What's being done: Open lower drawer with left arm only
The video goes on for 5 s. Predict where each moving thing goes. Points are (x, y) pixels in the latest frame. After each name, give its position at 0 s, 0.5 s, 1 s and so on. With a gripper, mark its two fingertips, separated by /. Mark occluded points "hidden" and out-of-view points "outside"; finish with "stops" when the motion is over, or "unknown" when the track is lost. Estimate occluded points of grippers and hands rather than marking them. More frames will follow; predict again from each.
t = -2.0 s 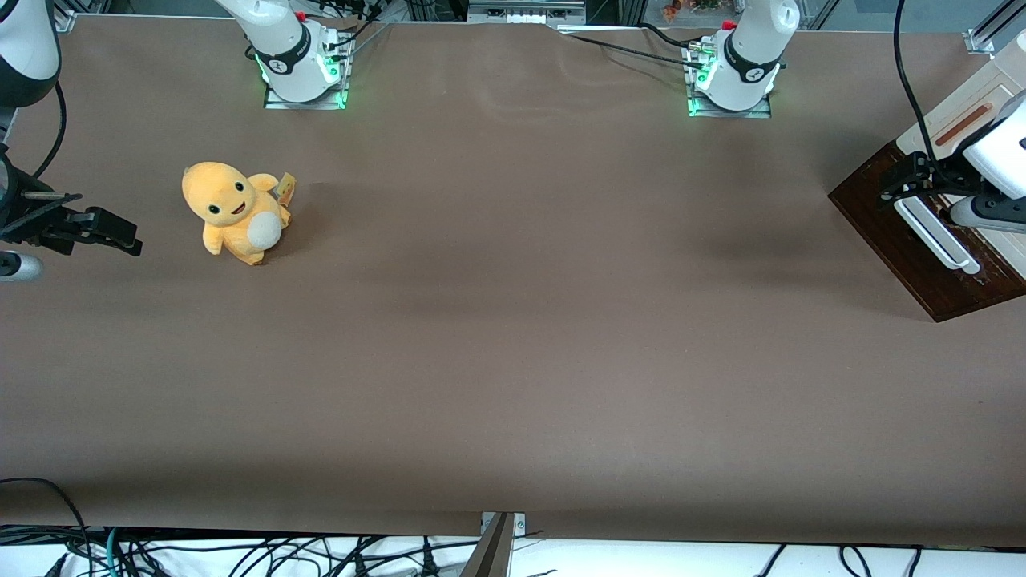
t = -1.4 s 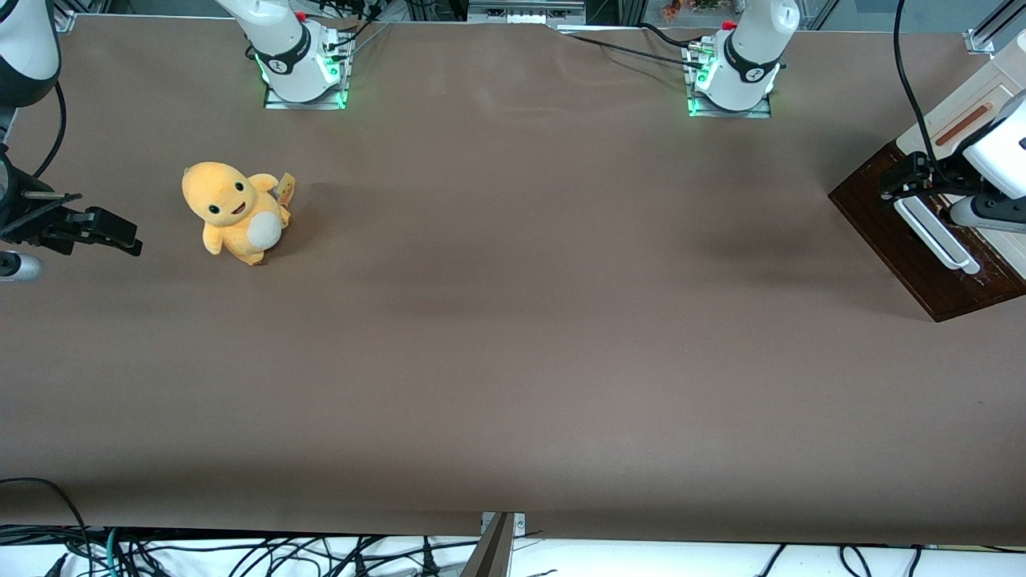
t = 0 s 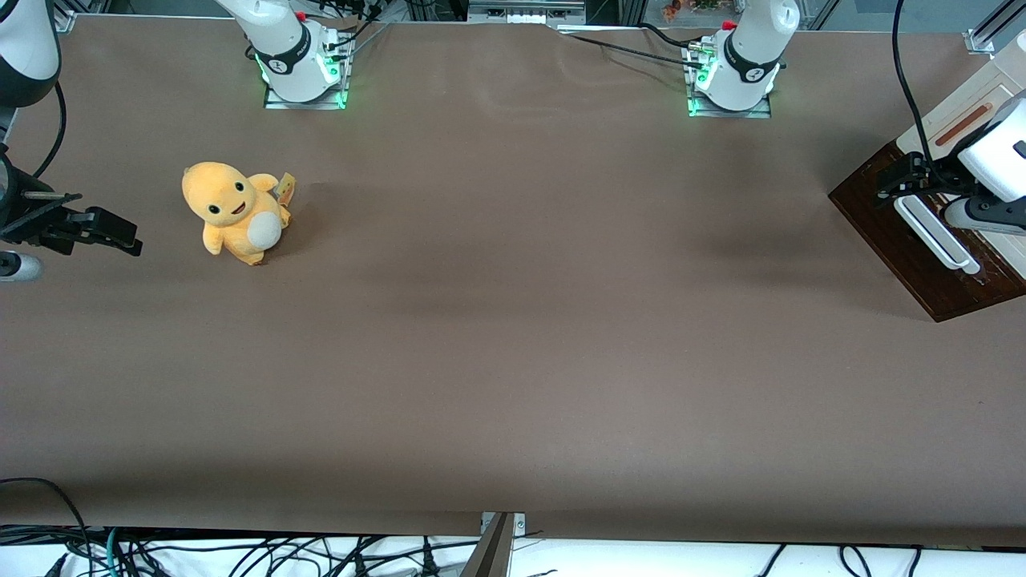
gripper: (876, 202)/(942, 211) (871, 206)/(936, 213) (847, 241)/(906, 224) (860, 243)/(920, 228) (887, 247)/(939, 231) (906, 248)/(957, 234) (909, 250)/(956, 238) (929, 244)/(945, 240) stops

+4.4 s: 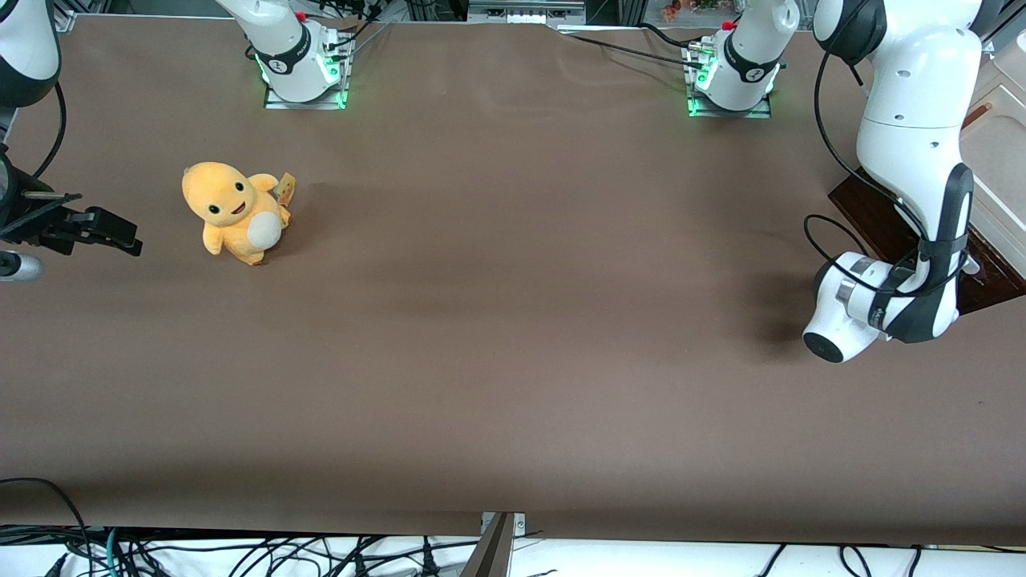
dark wooden drawer with white handle: (964, 218) (962, 220) (959, 221) (956, 222) (950, 225) (946, 228) (944, 230) (938, 232) (934, 234) stops
gripper: (937, 242)/(946, 239) (935, 245)/(945, 241) (932, 247)/(941, 244) (931, 248)/(940, 245) (926, 252)/(935, 248) (920, 256)/(929, 253) (917, 258)/(926, 255) (910, 263)/(919, 260) (907, 265)/(916, 261) (904, 267)/(913, 264) (894, 277)/(915, 269)

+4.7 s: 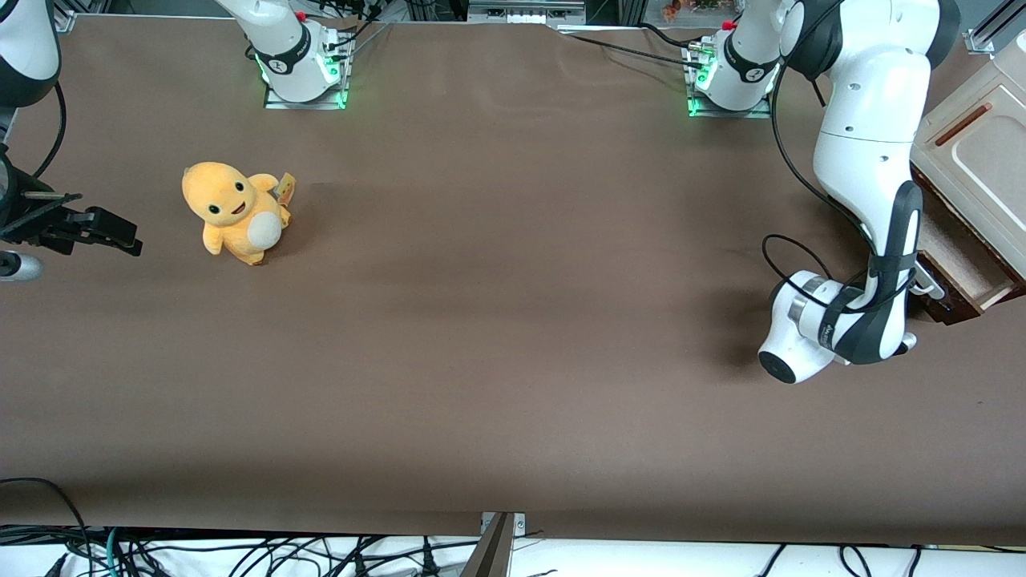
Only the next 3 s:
gripper: (903, 268)/(911, 265) (881, 283)/(912, 272) (826, 304)/(872, 281) (820, 313)/(866, 281) (880, 284)/(935, 268) (885, 222)/(949, 221) (876, 219)/(939, 219)

